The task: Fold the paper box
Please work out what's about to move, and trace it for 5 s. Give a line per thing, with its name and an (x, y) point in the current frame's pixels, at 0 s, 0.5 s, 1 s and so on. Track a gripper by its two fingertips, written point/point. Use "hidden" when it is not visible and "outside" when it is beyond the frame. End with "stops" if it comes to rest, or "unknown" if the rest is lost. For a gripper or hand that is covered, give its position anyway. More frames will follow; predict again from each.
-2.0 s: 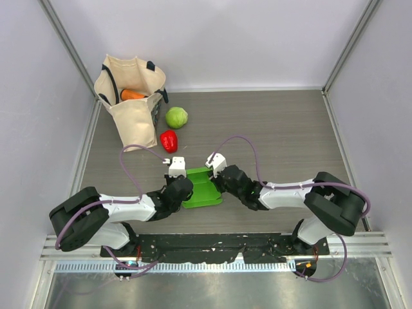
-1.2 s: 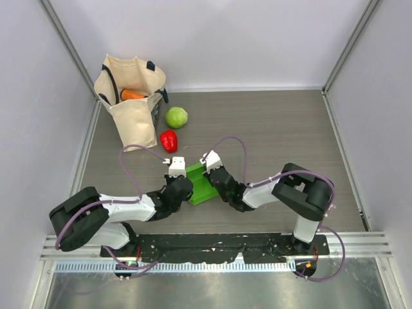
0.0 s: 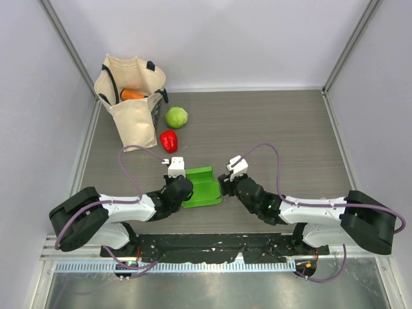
green paper box: (201, 187) (200, 188) (201, 184) (202, 185) (202, 182) (200, 181) (198, 181) (196, 182) (192, 179) (191, 177) (191, 175)
robot's left gripper: (182, 178)/(182, 178) (181, 178)/(182, 178) (176, 177)/(184, 177) (176, 180)/(183, 180) (177, 180)/(182, 180) (177, 180)/(181, 180) (168, 177)/(176, 176) (170, 181)/(176, 180) (170, 174)/(170, 174) stops
robot's right gripper: (218, 178)/(230, 172) (215, 184)/(226, 182) (215, 192)/(225, 191) (210, 177)/(218, 172) (205, 170)/(211, 166) (203, 165)/(203, 165) (202, 168)/(202, 168) (202, 168)/(202, 168) (201, 171)/(201, 171) (200, 167)/(200, 167) (202, 176)/(211, 172)

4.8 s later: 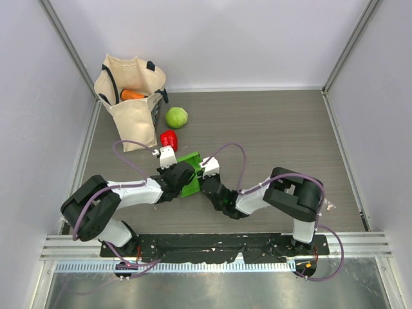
robot's left gripper: (172, 173)/(172, 173) (173, 173)/(173, 173) (173, 174)/(173, 174) (173, 175)/(174, 175) (174, 174)/(175, 174) (169, 181)/(178, 178) (165, 181)/(177, 177) (187, 194)/(200, 197) (202, 190)/(211, 199) (206, 188)/(206, 189) (206, 181)/(211, 185)
robot's right gripper: (200, 174)/(206, 171) (203, 171)/(211, 166) (198, 161)/(201, 159) (201, 160)/(201, 160) (202, 168)/(219, 163) (208, 186)/(222, 183) (210, 184)/(223, 183) (207, 179)/(215, 179) (239, 189)/(248, 193) (251, 189)/(259, 194) (236, 194)/(245, 198)

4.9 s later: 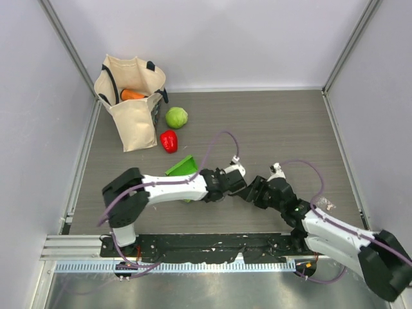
green paper box: (188, 178) (192, 186) (192, 186) (195, 185) (201, 183) (207, 180) (217, 189) stops
robot's left gripper: (208, 185)/(209, 186) (187, 163)/(201, 171) (181, 168)/(193, 177) (184, 170)/(189, 172) (187, 173)/(192, 174) (187, 182)/(199, 182) (180, 177)/(192, 176) (184, 176)/(195, 174) (197, 178)/(206, 181) (194, 185)/(200, 186) (195, 191)/(201, 192)
robot's right gripper: (238, 194)/(248, 198) (214, 188)/(224, 191) (213, 188)/(221, 192) (217, 191)/(226, 194) (211, 193)/(220, 195) (217, 176)/(217, 176) (228, 180)/(229, 179) (225, 174)/(233, 162) (236, 187)/(251, 185) (234, 199)/(242, 199) (231, 193)/(237, 194)

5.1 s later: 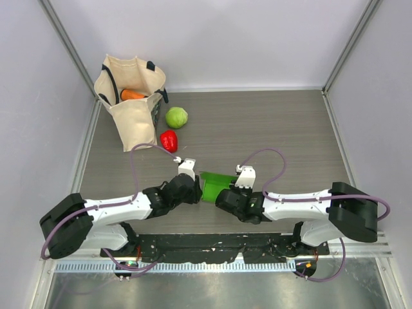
small clear plastic bag: hidden hidden hidden hidden hidden (326, 204) (326, 204) (326, 204) (327, 203) (322, 198) (310, 187)
robot's left gripper: (197, 191)/(202, 192) (196, 188)/(201, 189) (183, 186)/(188, 186) (175, 188)/(181, 187) (173, 187)/(185, 187) (175, 183)/(189, 183) stops
robot's right gripper: (232, 194)/(237, 194) (234, 195)/(235, 195) (231, 191)/(231, 191) (222, 193)/(232, 191) (220, 184)/(234, 181) (292, 152)/(307, 165) (334, 197)/(336, 219) (329, 199)/(332, 218) (330, 198)/(333, 212) (325, 199)/(327, 205) (317, 192)/(317, 192)

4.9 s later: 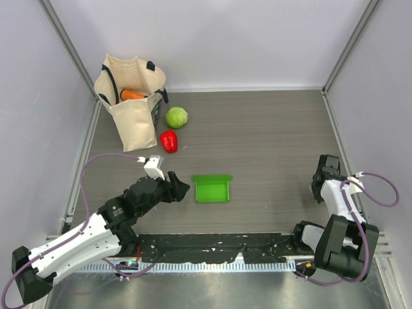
green paper box: (212, 189) (212, 189) (212, 189) (212, 189) (212, 189) (212, 189) (212, 189) (212, 189) (211, 186) (209, 174) (208, 171)
small clear plastic bag: (317, 190) (247, 165) hidden hidden (217, 191) (217, 191) (217, 191) (217, 191) (216, 191) (215, 179) (214, 174)
robot's left gripper: (176, 184)/(188, 185) (171, 181)/(183, 180) (168, 182)/(181, 181) (170, 188)/(182, 186) (173, 193)/(187, 190) (183, 184)/(197, 187) (184, 180)/(197, 185) (190, 178)/(198, 181) (193, 178)/(194, 179) (192, 170)/(192, 170) (194, 166)/(194, 166)
robot's right gripper: (319, 196)/(319, 196) (255, 160)/(255, 160) (207, 188)/(208, 188) (209, 180)/(213, 178) (216, 178)/(235, 171) (227, 182)/(240, 174) (230, 184)/(241, 176) (226, 179)/(232, 174) (227, 177)/(228, 176) (223, 165)/(223, 165) (221, 154)/(222, 154)

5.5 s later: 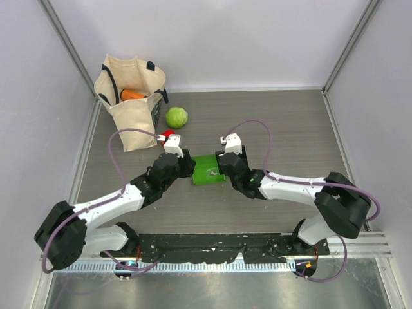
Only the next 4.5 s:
robot's left gripper: (187, 161)/(195, 161) (179, 168)/(191, 170) (183, 166)/(191, 169) (188, 163)/(193, 165) (189, 160)/(189, 160) (191, 158)/(192, 158) (193, 162)/(193, 162) (195, 165)/(195, 165) (196, 170)/(196, 170) (195, 174)/(195, 174)
robot's right gripper: (222, 161)/(236, 157) (227, 171)/(238, 164) (224, 168)/(232, 162) (223, 161)/(228, 157) (221, 159)/(221, 159) (223, 157)/(223, 157) (224, 161)/(224, 161) (225, 166)/(225, 166) (225, 169)/(226, 169) (223, 172)/(231, 172)

